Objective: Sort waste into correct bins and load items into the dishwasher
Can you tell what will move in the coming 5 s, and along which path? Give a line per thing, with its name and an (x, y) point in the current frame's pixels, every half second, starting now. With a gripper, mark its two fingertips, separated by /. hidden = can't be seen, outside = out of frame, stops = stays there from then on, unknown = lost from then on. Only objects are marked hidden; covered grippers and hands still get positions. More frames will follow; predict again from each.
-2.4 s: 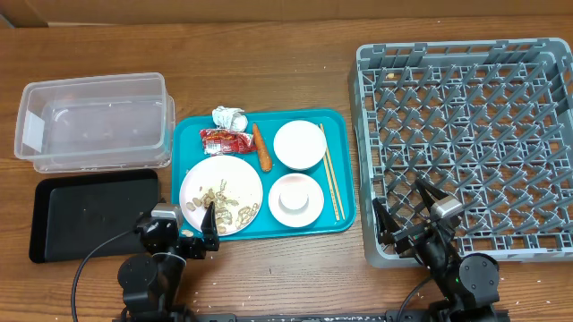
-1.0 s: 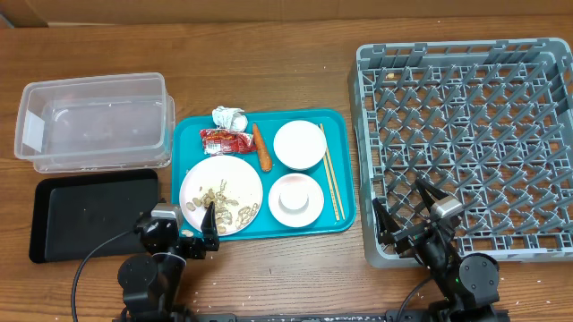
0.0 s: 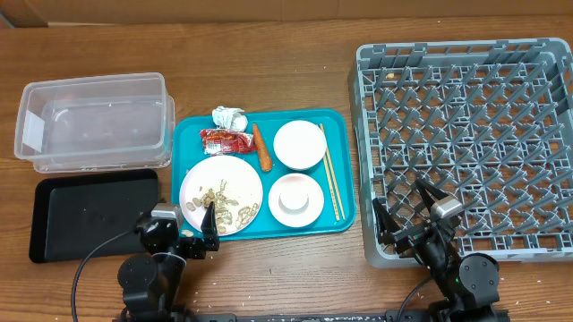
robot's left gripper: (166, 201)/(212, 204) (166, 201)/(212, 204) (166, 201)/(212, 204) (166, 201)/(212, 204) (166, 201)/(212, 204) (166, 201)/(212, 204) (165, 202)/(210, 203) (198, 192)/(234, 206) (163, 184)/(210, 183) (178, 194)/(216, 176) (120, 169)/(174, 148)
robot's right gripper: (375, 200)/(416, 180) (375, 200)/(416, 180) (375, 200)/(416, 180) (375, 200)/(416, 180) (375, 200)/(416, 180) (375, 200)/(416, 180) (375, 200)/(416, 180) (372, 204)/(408, 181) (408, 180)/(455, 177) (353, 176)/(394, 175) (283, 205)/(324, 197)

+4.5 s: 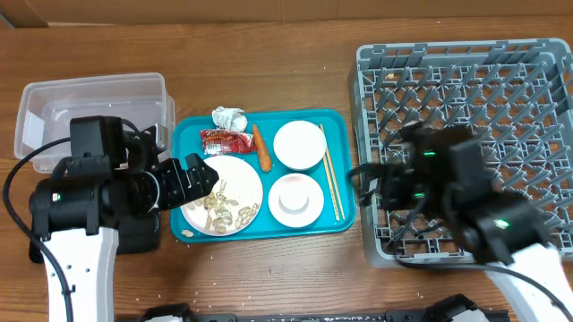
small white cup: (294, 197) hidden hidden hidden (397, 170) (390, 177) stops
white bowl: (299, 145) (299, 145) (299, 145) (299, 145) (299, 145) (299, 145) (299, 145) (299, 145) (305, 146) (335, 106) hidden
robot's left gripper: (178, 194)/(216, 176) (120, 169)/(174, 148) (111, 176)/(168, 155) (112, 179)/(169, 158) (112, 179)/(169, 158) (112, 179)/(169, 158) (126, 174)/(180, 155) stops
robot's right gripper: (353, 176)/(394, 175) (283, 205)/(324, 197) (286, 198)/(314, 193) (302, 188)/(328, 185) (401, 161)/(430, 169) (382, 162)/(426, 171) (321, 145)/(354, 145) (302, 150)/(329, 151) (329, 152)/(330, 152) (363, 113)/(363, 113) (509, 107)/(509, 107)

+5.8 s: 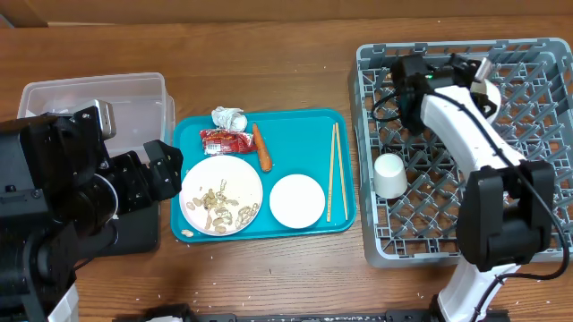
white bowl: (483, 100) (476, 97) (466, 95) (450, 98) (433, 101) (418, 105) (418, 105) (418, 105) hidden (418, 105) (418, 105)
shallow pale pink bowl: (296, 200) (296, 200) (296, 200) (296, 200) (296, 200) (296, 200) (297, 200) (323, 180) (446, 84) (512, 87) (520, 97)
robot's right gripper: (492, 112)/(493, 112) (479, 108)/(480, 108) (483, 101)/(483, 101) (466, 102)/(474, 102) (383, 120)/(423, 119) (304, 179)/(335, 175) (316, 204)/(331, 203) (324, 185)/(324, 185) (485, 106)/(485, 106) (551, 103)/(551, 103) (532, 106)/(532, 106)

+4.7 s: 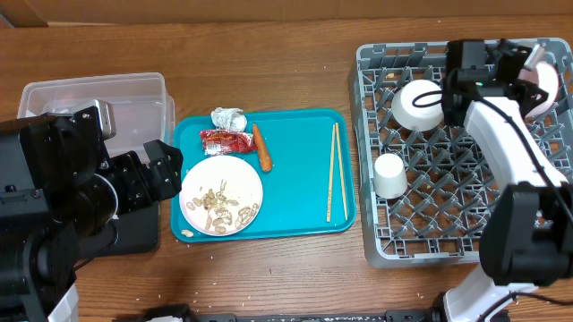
shallow pale pink bowl: (538, 89) (509, 102) (476, 115) stops
wooden chopstick: (331, 173) (331, 173) (331, 173) (331, 173) (330, 173) (329, 173) (322, 158) (376, 79) hidden hidden hidden
wooden chopstick: (342, 172) (342, 172) (342, 172) (342, 172) (342, 172) (342, 172) (342, 172) (342, 172) (336, 171) (330, 170) (330, 172)
robot's right gripper: (543, 102)/(543, 102) (503, 101)/(522, 101) (423, 108)/(462, 102) (307, 150)/(339, 144) (308, 179)/(331, 177) (319, 188)/(332, 187) (325, 169)/(325, 169) (377, 104)/(377, 104) (356, 128)/(372, 125) (323, 170)/(340, 167) (332, 175)/(333, 175)

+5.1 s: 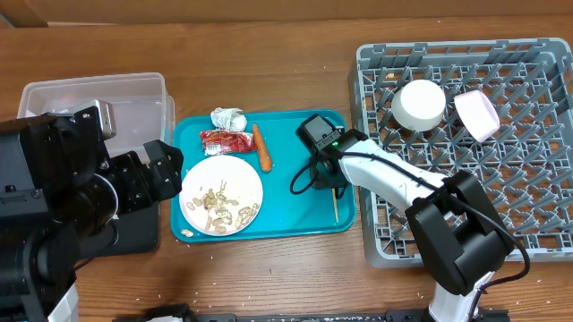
wooden chopstick: (332, 174) (366, 86) (377, 103) (366, 116) stops
orange carrot: (261, 148) (261, 148) (261, 148) (261, 148) (261, 148) (261, 148) (261, 148) (262, 148) (255, 146) (233, 141) (151, 172)
robot's left gripper: (127, 174)/(181, 154) (127, 173)/(181, 154) (127, 173)/(181, 154) (127, 173)/(181, 154) (128, 171)/(181, 152) (134, 169)/(186, 149) (216, 154)/(252, 141) (256, 159)/(275, 150) (262, 165)/(269, 162) (228, 155)/(239, 149) (135, 208)/(143, 199)
robot's right gripper: (334, 177)/(334, 177) (369, 102)/(369, 102) (374, 100)/(391, 98) (344, 141)/(397, 116) (373, 188)/(424, 152) (384, 199)/(436, 156) stops

